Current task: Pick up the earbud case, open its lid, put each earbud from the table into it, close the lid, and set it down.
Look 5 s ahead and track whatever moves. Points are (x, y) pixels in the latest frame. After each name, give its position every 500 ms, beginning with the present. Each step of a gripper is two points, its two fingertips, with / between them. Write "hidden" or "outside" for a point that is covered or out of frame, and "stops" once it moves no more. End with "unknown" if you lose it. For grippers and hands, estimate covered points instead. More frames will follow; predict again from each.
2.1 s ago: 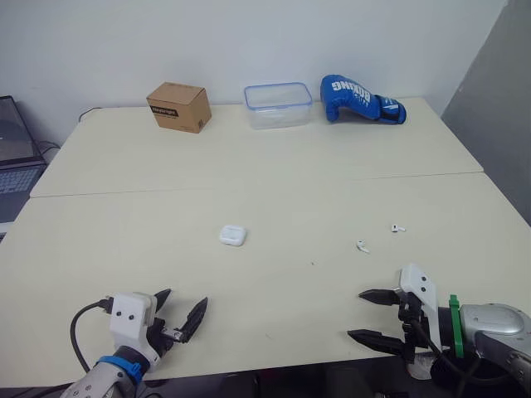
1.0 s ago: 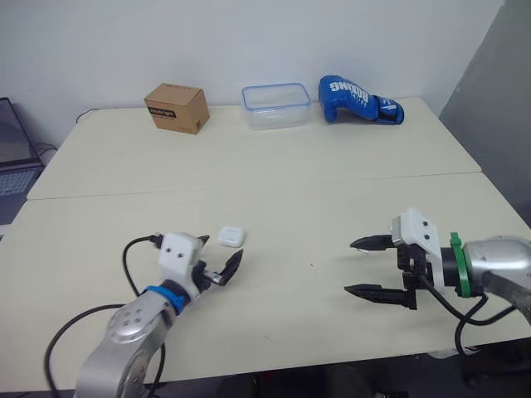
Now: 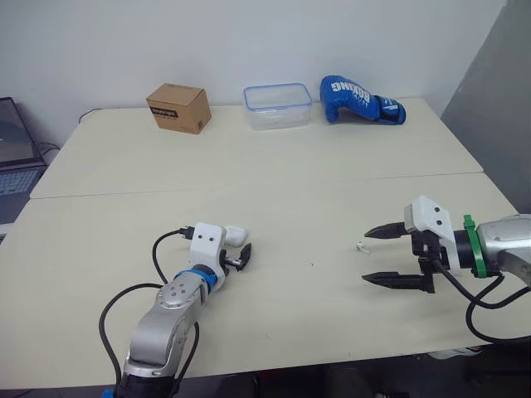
white earbud case: (233, 235) (238, 235) (239, 235) (239, 235) (239, 213) (271, 197) (288, 204) (295, 197) (299, 194) stops
left gripper: (219, 233)/(251, 243) (223, 231)/(253, 239) (225, 231)/(254, 239) (227, 231)/(251, 238) (232, 201)/(252, 222) (270, 180)/(280, 213) (290, 185)/(294, 222) (297, 178)/(300, 216) (301, 175)/(303, 214) (304, 172)/(305, 212) (302, 171)/(306, 217)
right gripper: (364, 235)/(362, 277) (367, 235)/(364, 277) (368, 235)/(365, 276) (367, 236)/(364, 278) (342, 205)/(335, 235) (321, 209)/(313, 223) (305, 209)/(298, 219) (295, 202)/(288, 211) stops

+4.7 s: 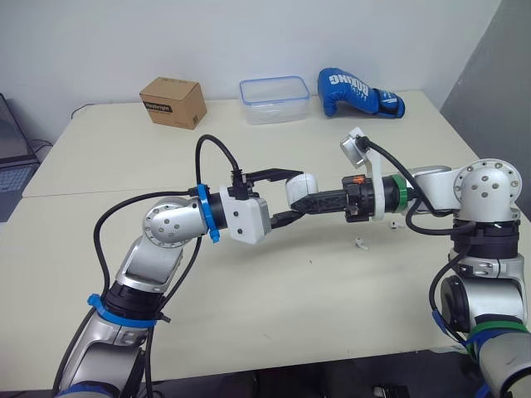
white earbud case: (302, 192) (300, 193) (309, 207) (316, 218) (309, 219) (303, 220) (299, 220) (300, 219) (300, 218) (288, 214) (273, 209)
left gripper: (304, 172)/(305, 212) (300, 171)/(307, 221) (281, 186)/(291, 228) (267, 200)/(280, 234) (277, 204)/(288, 234) (286, 208)/(295, 234) (292, 210)/(300, 233) (292, 210)/(300, 229) (292, 209)/(300, 225) (282, 207)/(289, 222) (270, 204)/(275, 219)
right gripper: (296, 198)/(290, 206) (294, 201)/(288, 207) (306, 209)/(302, 221) (314, 215)/(313, 231) (310, 215)/(309, 231) (305, 215)/(304, 230) (302, 215)/(302, 230) (302, 215)/(302, 229) (302, 215)/(301, 229) (301, 205)/(299, 220) (299, 192)/(297, 208)

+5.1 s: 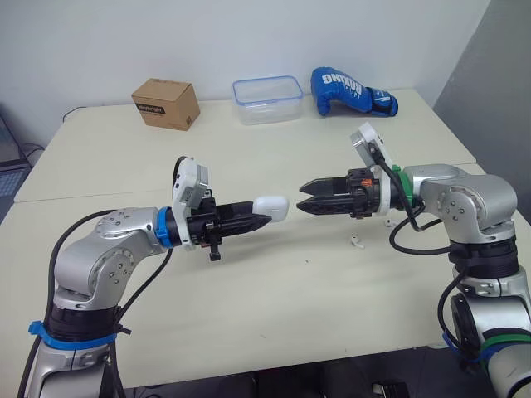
white earbud case: (270, 208) (273, 204) (276, 203) (275, 205) (275, 205) (270, 199) (272, 194) (277, 188) stops
left gripper: (267, 204)/(272, 218) (269, 200)/(274, 214) (272, 199)/(277, 214) (271, 201)/(277, 216) (271, 204)/(277, 219) (267, 200)/(272, 215) (268, 194)/(274, 209) (274, 189)/(280, 204) stops
right gripper: (299, 190)/(296, 206) (289, 194)/(287, 211) (280, 191)/(276, 210) (276, 188)/(273, 203) (280, 178)/(276, 194) (301, 181)/(298, 197) (340, 211)/(338, 230) (352, 227)/(351, 244) (351, 234)/(350, 249) (351, 238)/(351, 250) (353, 242)/(353, 248)

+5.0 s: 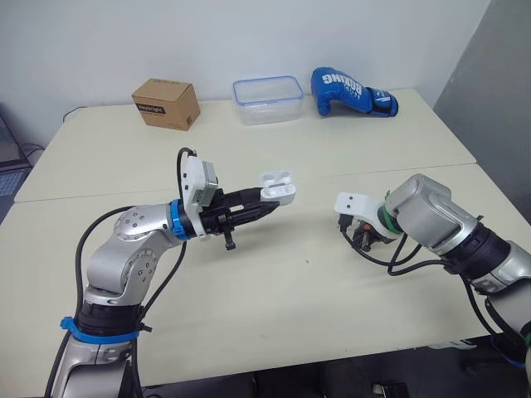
right gripper: (353, 242)/(353, 248) (360, 247)/(360, 253) (357, 260)/(357, 265) (357, 250)/(359, 278) (357, 249)/(360, 281) (360, 249)/(362, 282) (359, 250)/(361, 282) (359, 248)/(360, 277) (362, 250)/(363, 277) (362, 254)/(362, 272) (362, 255)/(363, 269)

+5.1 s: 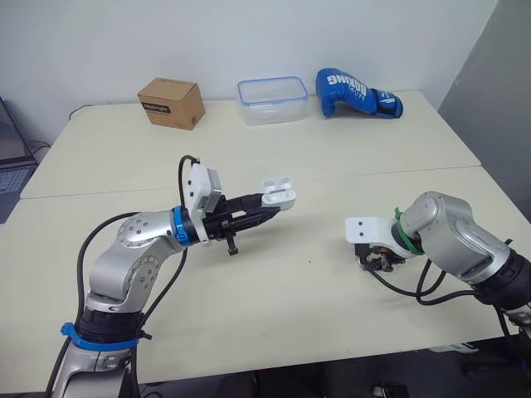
white earbud case: (278, 194) (278, 194) (278, 194) (278, 192) (276, 178) (276, 165) (284, 159) (292, 152) (296, 148) stops
white earbud: (364, 264) hidden hidden hidden hidden hidden hidden hidden (290, 137) stops
left gripper: (275, 194)/(280, 209) (275, 194)/(280, 209) (275, 194)/(280, 209) (274, 192)/(280, 207) (273, 178)/(280, 191) (273, 166)/(281, 178) (280, 160)/(288, 172) (287, 154)/(295, 166) (292, 151)/(300, 163) stops
right gripper: (363, 255)/(363, 269) (362, 259)/(363, 271) (363, 263)/(363, 269) (359, 250)/(359, 256) (339, 188)/(337, 192) (321, 138)/(316, 141) (310, 137)/(304, 140) (298, 137)/(291, 138) (289, 135)/(282, 137) stops

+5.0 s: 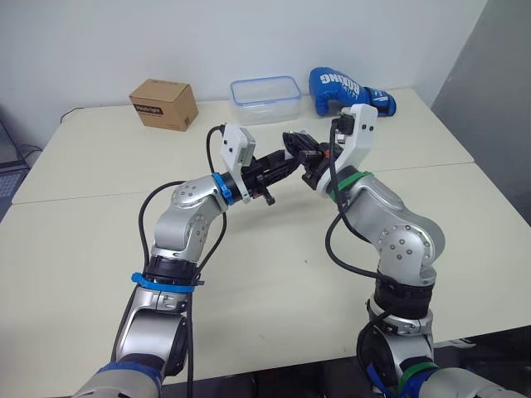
white earbud case: (297, 145) (294, 143) (295, 142) (296, 142) (297, 140) (292, 147) (292, 158) stops
white earbud: (291, 135) (292, 137) hidden (292, 145) (292, 143) (287, 149) (286, 160) stops
left gripper: (293, 148)/(301, 161) (290, 147)/(298, 158) (291, 145)/(299, 157) (292, 146)/(300, 157) (293, 143)/(301, 155) (288, 148)/(297, 160) (288, 158)/(296, 172) stops
right gripper: (290, 133)/(283, 133) (291, 133)/(284, 134) (292, 131)/(284, 131) (296, 132)/(270, 134) (313, 141)/(278, 143) (348, 148)/(330, 182) (375, 199)/(372, 231) (384, 211)/(387, 236) (387, 215)/(392, 235) (386, 215)/(390, 235) (385, 219)/(388, 233)

